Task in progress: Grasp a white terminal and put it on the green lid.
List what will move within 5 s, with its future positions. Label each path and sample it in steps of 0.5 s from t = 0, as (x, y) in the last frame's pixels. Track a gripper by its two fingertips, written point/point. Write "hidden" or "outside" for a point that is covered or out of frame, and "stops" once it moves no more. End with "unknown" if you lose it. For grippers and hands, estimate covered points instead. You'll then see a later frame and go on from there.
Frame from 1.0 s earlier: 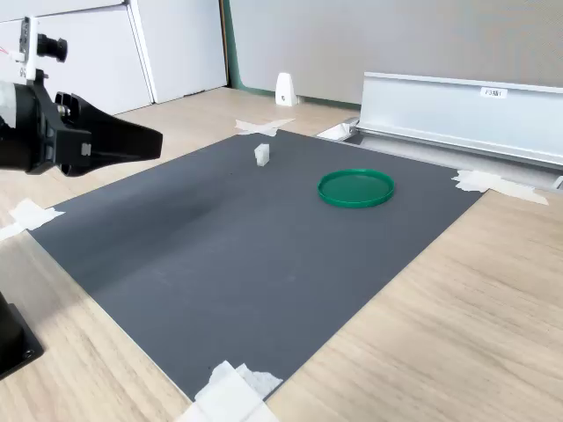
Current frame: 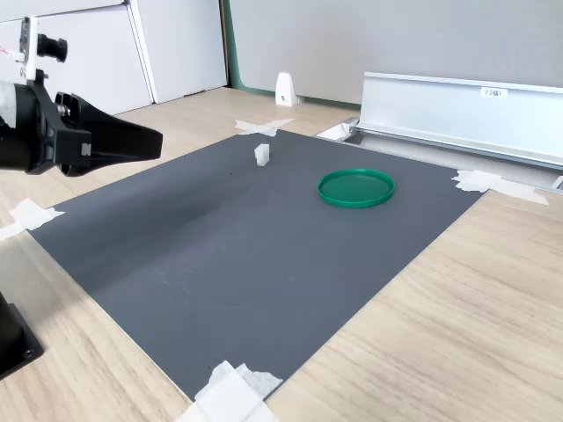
white terminal block: (262, 155) (262, 155) (262, 155) (262, 155) (262, 155) (262, 155) (262, 155) (262, 155) (262, 155) (266, 146) (320, 148)
gripper: (153, 141)/(153, 141) (152, 140)/(152, 140) (153, 126)/(153, 126) (150, 40)/(150, 40) (167, 90)/(167, 90) (231, 92)/(260, 97) (217, 99)/(267, 104) (234, 139)/(281, 145) (242, 152)/(281, 158) (257, 156)/(264, 157) (332, 138)/(340, 140)

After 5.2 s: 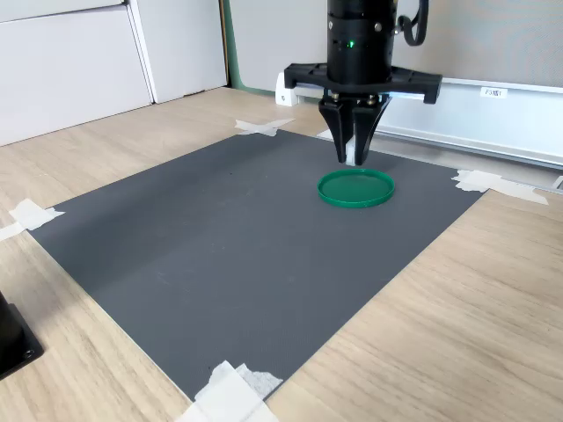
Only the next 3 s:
white terminal block: (351, 151) (345, 174) (340, 175) (333, 176) (326, 178) stops
gripper: (349, 155)/(358, 157) (338, 170)/(347, 172) (330, 171)/(370, 179) (293, 83)/(342, 85) (171, 30)/(172, 30) (153, 81)/(153, 81) (149, 105)/(149, 105)

